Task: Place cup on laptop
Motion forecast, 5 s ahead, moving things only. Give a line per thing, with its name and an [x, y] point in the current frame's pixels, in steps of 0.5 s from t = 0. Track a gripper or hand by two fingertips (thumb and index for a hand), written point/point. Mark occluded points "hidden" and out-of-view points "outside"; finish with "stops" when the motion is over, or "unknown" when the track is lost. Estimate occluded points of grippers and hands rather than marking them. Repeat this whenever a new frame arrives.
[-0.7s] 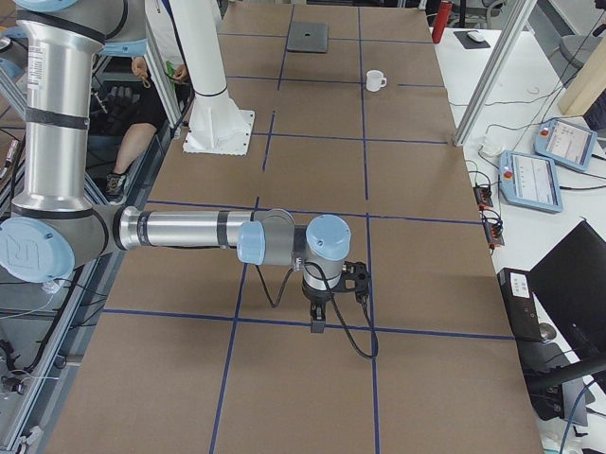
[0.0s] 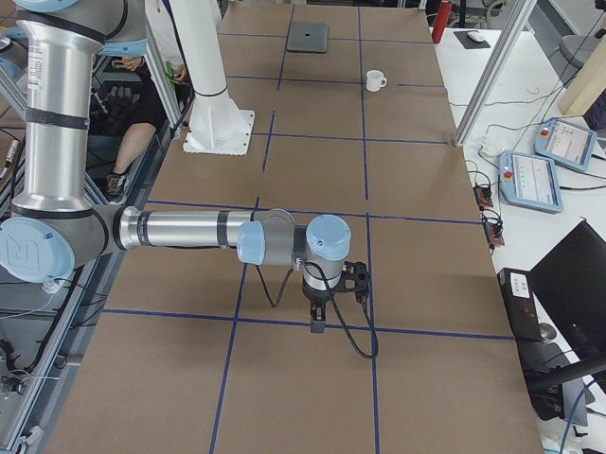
white cup: [375, 80] [375, 80] [375, 80] [375, 80] [375, 80] [374, 81] [371, 76] [368, 62] [354, 51] [334, 41] [314, 32]
right gripper: outside outside outside [378, 57]/[379, 54] [391, 77]/[391, 75] [386, 87]/[386, 83] [382, 83]/[382, 81] [379, 68]/[379, 65] [365, 55]/[365, 54] [344, 45]/[344, 43] [324, 35]/[324, 33]
hand on the left: [123, 60]/[116, 64] [131, 66]/[127, 71] [140, 73]/[138, 78] [148, 80]/[147, 85] [151, 84]/[148, 89] [144, 81]/[140, 85] [148, 83]/[146, 89] [151, 84]/[149, 89] stops

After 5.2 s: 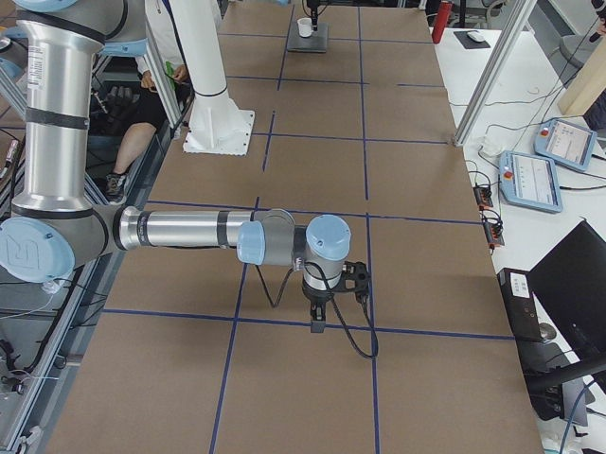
right gripper: [315, 30]/[315, 28] [317, 25]/[317, 23] [319, 20]/[319, 18] [321, 16]/[321, 13] outside outside outside outside outside outside outside
hand on the left: [154, 84]/[151, 89] [149, 80]/[145, 85] [144, 76]/[139, 81] [142, 73]/[136, 77] [153, 71]/[150, 76] [164, 69]/[164, 76] [174, 68]/[177, 75] stops

